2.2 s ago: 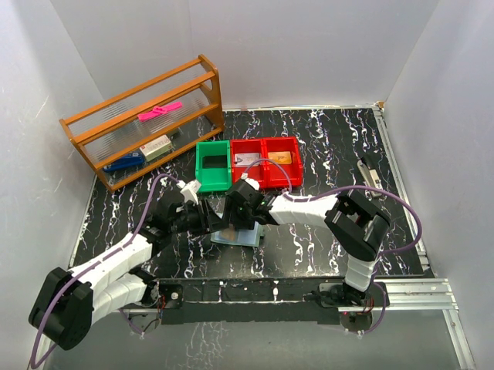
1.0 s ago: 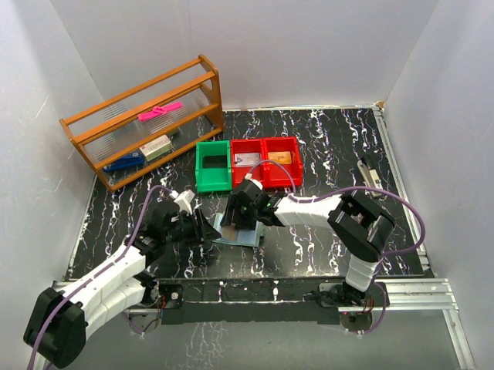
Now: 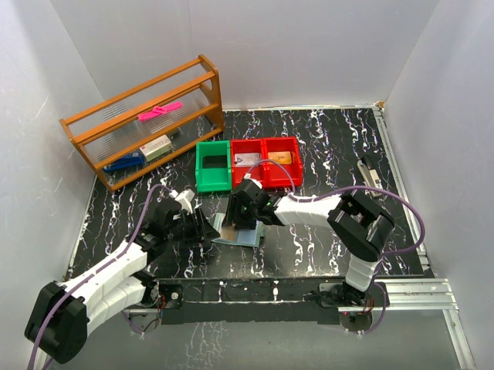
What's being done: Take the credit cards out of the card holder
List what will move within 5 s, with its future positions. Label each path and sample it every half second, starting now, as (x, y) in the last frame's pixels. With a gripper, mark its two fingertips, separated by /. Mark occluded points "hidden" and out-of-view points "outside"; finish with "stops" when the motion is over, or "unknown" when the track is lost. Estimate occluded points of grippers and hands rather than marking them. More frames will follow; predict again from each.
robot's left gripper: (211, 236)/(219, 234) (202, 231)/(210, 228) (198, 231)/(206, 228) (216, 231)/(224, 229) (222, 232)/(229, 230) (220, 231)/(228, 229) (220, 231)/(228, 229) (220, 232)/(229, 230) (223, 235)/(231, 234) (218, 228)/(228, 226) (224, 232)/(233, 231)

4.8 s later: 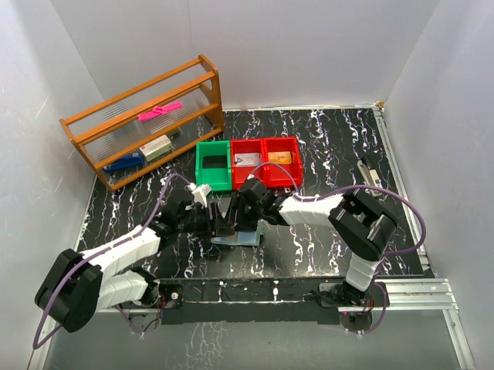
gold card with black stripe: (228, 230) (228, 230) (228, 230) (229, 229) (235, 228) (241, 227) (246, 227) stops
robot's left gripper: (225, 233)/(233, 231) (224, 230)/(232, 229) (219, 229)/(229, 227) (223, 234)/(231, 232) (227, 236)/(235, 234) (238, 231)/(246, 229) (250, 228)/(259, 227) (234, 222)/(246, 220) (241, 230)/(251, 227) (245, 230)/(252, 228) (246, 229)/(249, 228)
robot's right gripper: (222, 226)/(235, 229) (222, 225)/(235, 229) (223, 225)/(235, 229) (223, 225)/(235, 229) (222, 221)/(240, 227) (235, 212)/(256, 219) (261, 215)/(272, 220) (251, 222)/(257, 224) (255, 227)/(261, 229) stops

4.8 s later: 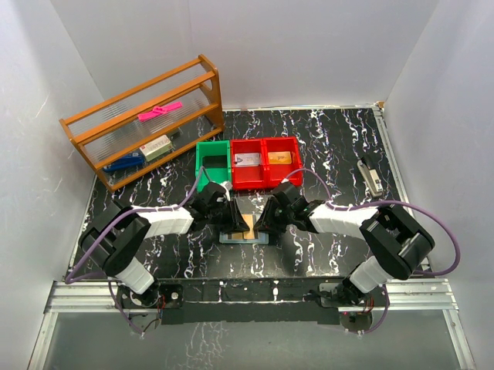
gold card with black stripe: (249, 227) (249, 225) (247, 225) (246, 224) (245, 224) (240, 220) (237, 205) (244, 202) (254, 202) (256, 203) (262, 190)
robot's left gripper: (246, 230)/(249, 228) (247, 226)/(249, 225) (246, 227)/(246, 227) (244, 226)/(245, 226) (247, 229)/(249, 228) (241, 224)/(242, 224) (231, 207)/(232, 207) (249, 208)/(250, 208) (254, 207)/(254, 207) (254, 210)/(255, 210) (234, 205)/(252, 206)
robot's right gripper: (255, 228)/(260, 230) (255, 227)/(260, 230) (255, 227)/(261, 229) (252, 225)/(259, 227) (252, 228)/(257, 230) (252, 215)/(262, 219) (284, 176)/(297, 184) (263, 196)/(267, 198) (257, 205)/(258, 206) (258, 207)/(258, 207) (258, 197)/(258, 197)

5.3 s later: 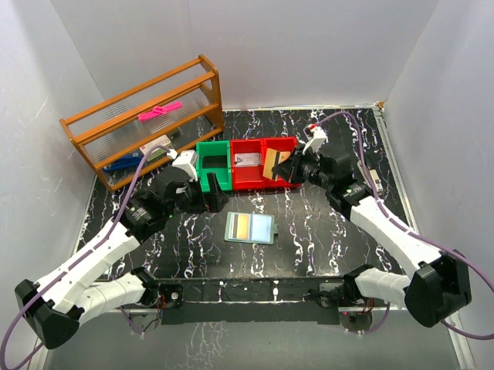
robot's left gripper: (202, 198)/(228, 198) (161, 194)/(189, 189) (160, 200)/(187, 197) (162, 198)/(189, 195) (164, 199)/(191, 196) (165, 199)/(192, 197) (166, 198)/(193, 197) (168, 199)/(195, 198) (171, 200)/(197, 200) (197, 205)/(216, 199) (211, 218)/(228, 213)
robot's right gripper: (273, 168)/(274, 168) (282, 165)/(284, 163) (284, 158)/(285, 156) (280, 154)/(280, 152) (280, 155)/(280, 152) (281, 159)/(283, 149) (279, 158)/(284, 146) (271, 133)/(288, 128) (246, 208)/(256, 212) (240, 222)/(247, 226) (242, 228)/(249, 232)

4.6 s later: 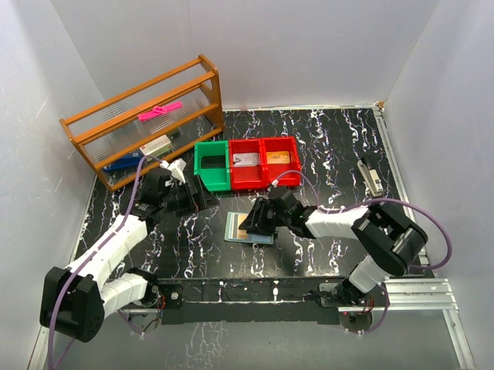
robot's left gripper: (200, 208)/(219, 202) (216, 222)/(233, 218) (230, 231)/(237, 230) (231, 232)/(235, 231) (236, 221)/(240, 220) (232, 232)/(236, 231) (232, 232)/(236, 231) (232, 232)/(235, 231) (231, 230)/(237, 229) (239, 227)/(247, 226) (237, 230)/(245, 229)
robot's right gripper: (240, 226)/(247, 230) (242, 228)/(249, 232) (244, 227)/(251, 231) (249, 225)/(256, 229) stops

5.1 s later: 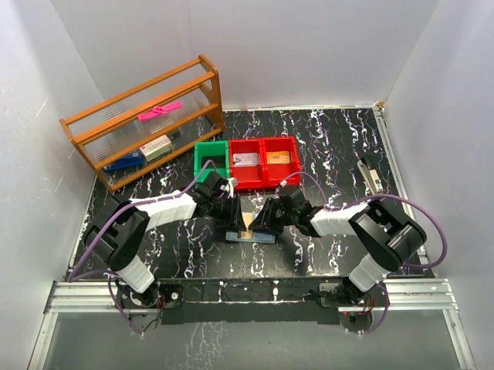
gold card with black stripe: (245, 225) (245, 225) (251, 225) (252, 226) (253, 226) (254, 227) (255, 227) (255, 226) (255, 226) (260, 224) (260, 218)
robot's left gripper: (237, 230)/(245, 229) (237, 230)/(242, 230) (236, 230)/(241, 230) (237, 230)/(241, 230) (236, 226)/(244, 225) (243, 228)/(248, 228) (243, 228)/(247, 228) (243, 228)/(247, 228) (242, 228)/(247, 228) (240, 230)/(244, 230) (230, 222)/(241, 222)
robot's right gripper: (249, 227)/(254, 229) (251, 228)/(252, 229) (259, 226)/(260, 227) (256, 224)/(259, 226) (258, 226)/(259, 227) (259, 226)/(261, 228) (256, 225)/(259, 227) (255, 226)/(258, 228) (256, 225)/(257, 226) (260, 224)/(261, 225) (261, 217)/(262, 218)

